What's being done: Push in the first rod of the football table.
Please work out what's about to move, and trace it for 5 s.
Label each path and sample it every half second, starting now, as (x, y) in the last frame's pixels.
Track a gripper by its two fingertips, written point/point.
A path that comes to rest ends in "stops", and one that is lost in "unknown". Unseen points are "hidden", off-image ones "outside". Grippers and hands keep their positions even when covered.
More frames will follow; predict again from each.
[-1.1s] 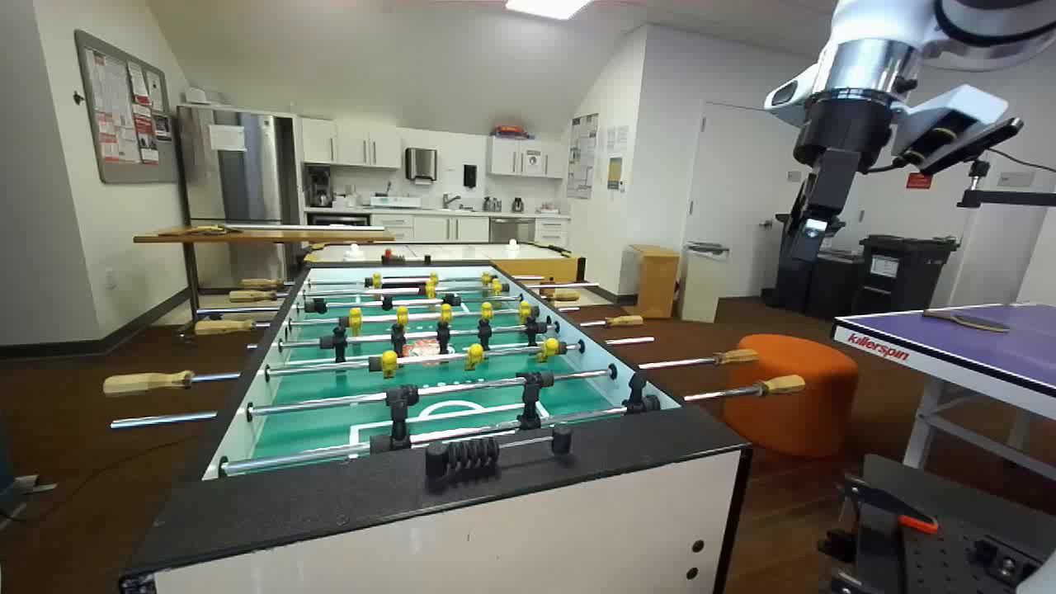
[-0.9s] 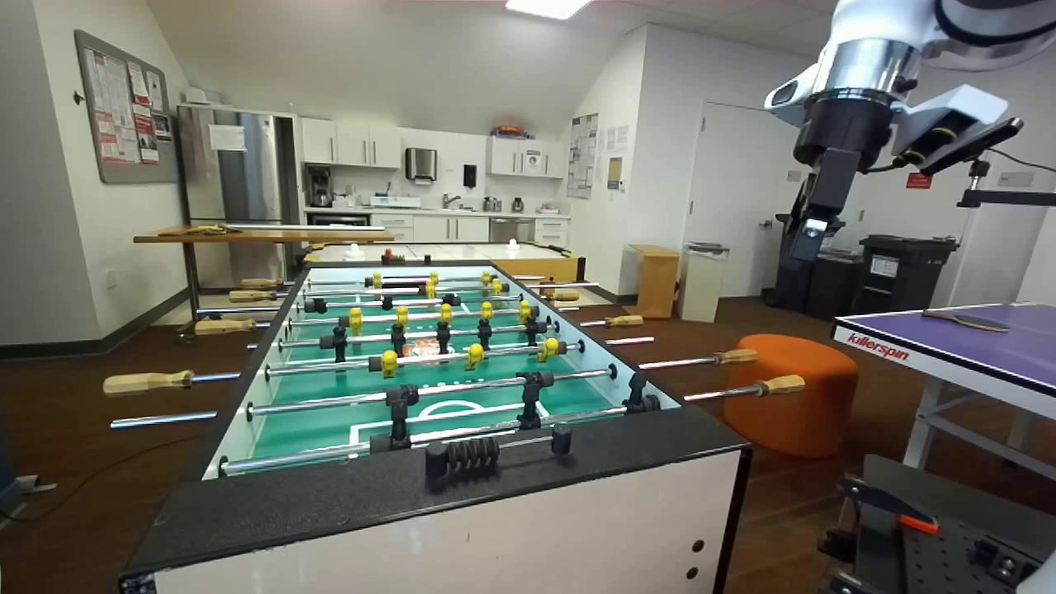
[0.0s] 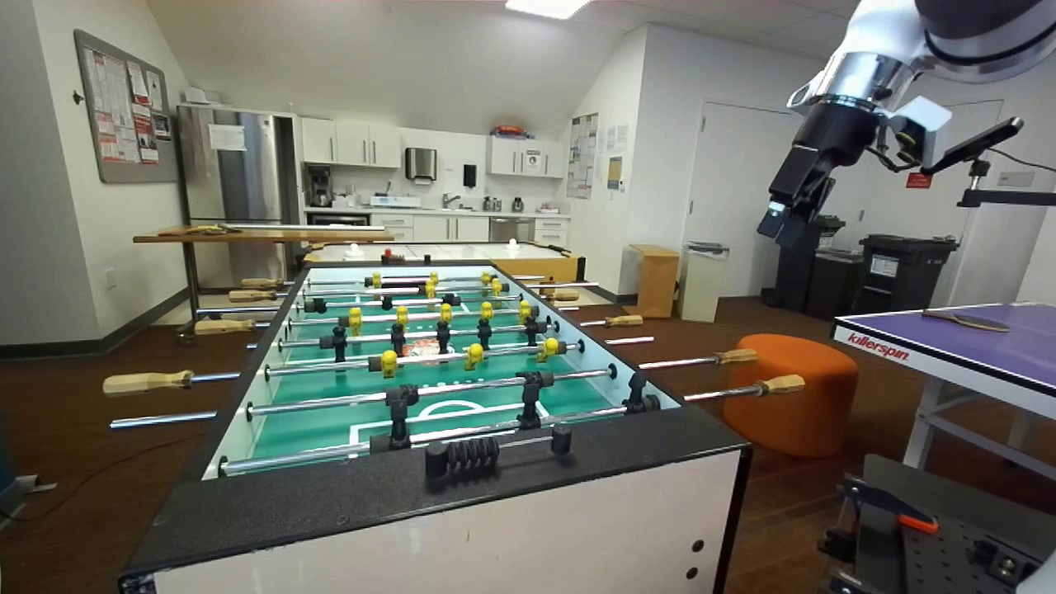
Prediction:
gripper: (779, 246)/(765, 236) (793, 250)/(761, 244) (811, 260)/(772, 258) (808, 265)/(761, 258) (817, 301)/(769, 291) (823, 321)/(774, 309) (829, 341)/(781, 327) (822, 359)/(779, 343) (807, 371)/(767, 355) (807, 374)/(767, 358) (817, 386)/(775, 371)

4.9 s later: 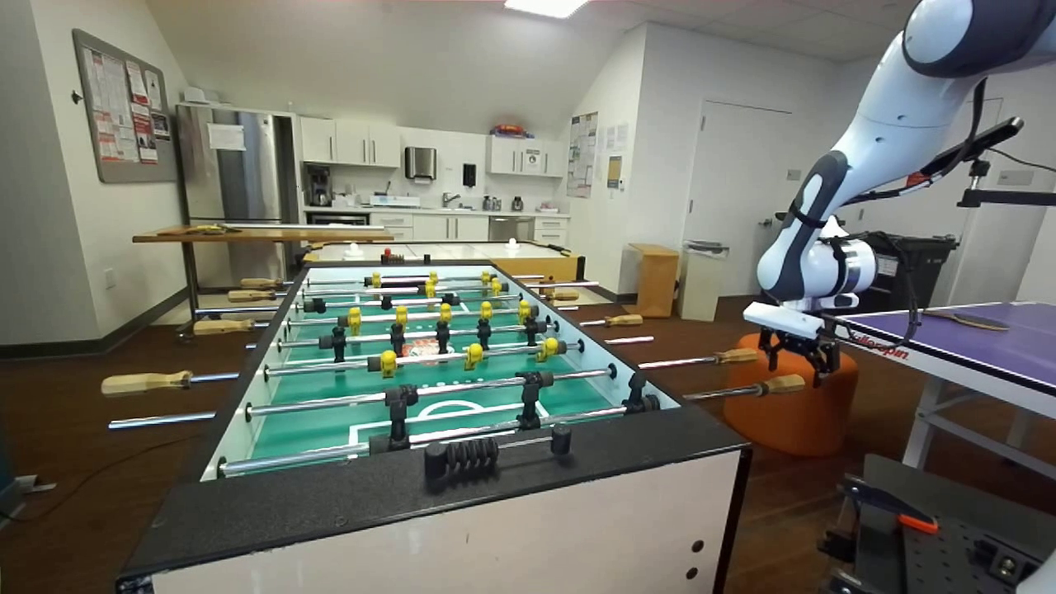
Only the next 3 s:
foosball rod with wooden handle and three black players: (513, 426) (513, 426) (513, 426) (513, 426) (479, 430) (415, 440) (384, 445)
gripper: (816, 384)/(775, 369) (815, 394)/(774, 379) (798, 391)/(776, 383) (795, 391)/(777, 383) (778, 393)/(761, 386) (740, 400)/(723, 391) (728, 401)/(711, 392)

